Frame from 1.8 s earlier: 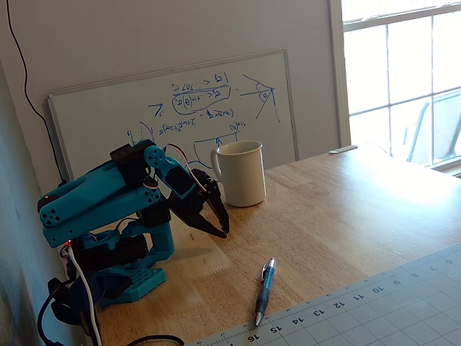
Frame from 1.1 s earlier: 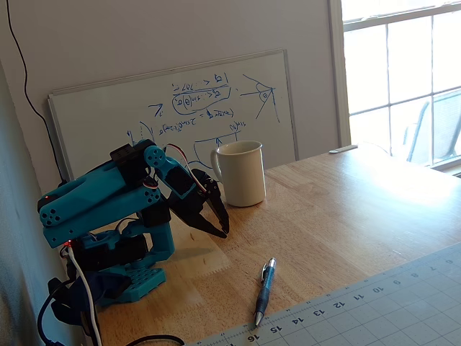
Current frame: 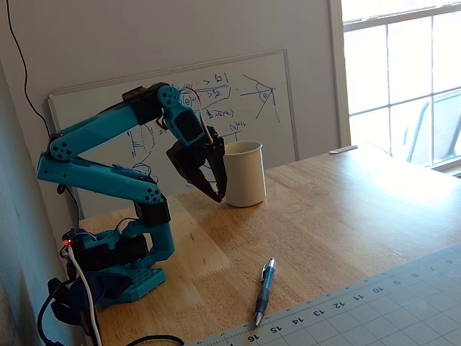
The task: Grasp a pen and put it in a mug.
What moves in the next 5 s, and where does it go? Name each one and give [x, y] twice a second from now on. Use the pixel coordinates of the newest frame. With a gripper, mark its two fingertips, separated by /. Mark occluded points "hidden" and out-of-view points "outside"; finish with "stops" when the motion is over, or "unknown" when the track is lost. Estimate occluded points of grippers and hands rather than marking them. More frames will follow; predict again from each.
blue pen: [265, 291] [265, 291] [265, 291] [265, 291] [265, 291] [265, 291] [265, 291] [266, 291] [269, 291] [278, 265] [287, 224]
black robot gripper: [220, 201]/[223, 197] [211, 169]/[214, 165] [220, 181]/[224, 177] [227, 198]/[235, 194] [224, 220]/[245, 222] [235, 245]/[264, 251] [255, 269]/[285, 276] [259, 281]/[285, 288] [265, 287]/[282, 292] [274, 262]/[288, 265] [284, 223]/[297, 221]

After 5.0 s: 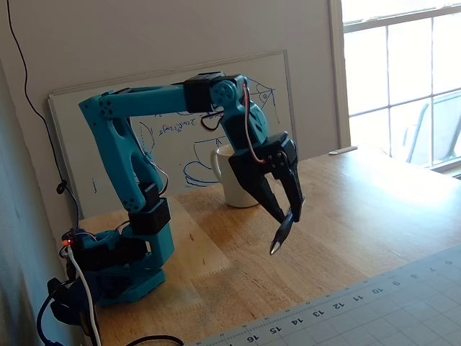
blue pen: [287, 224] [287, 149] [267, 67] [251, 75] [242, 98] [232, 116] [233, 132] [243, 154] [247, 162] stops
black robot gripper: [284, 223]/[297, 221] [284, 146]/[294, 142] [269, 66]/[272, 62] [251, 74]/[256, 71] [242, 97]/[247, 94] [233, 114]/[238, 111] [233, 123]/[240, 116] [241, 134]/[253, 120] [244, 153]/[254, 139] [230, 182]/[238, 171] [221, 212]/[229, 203]

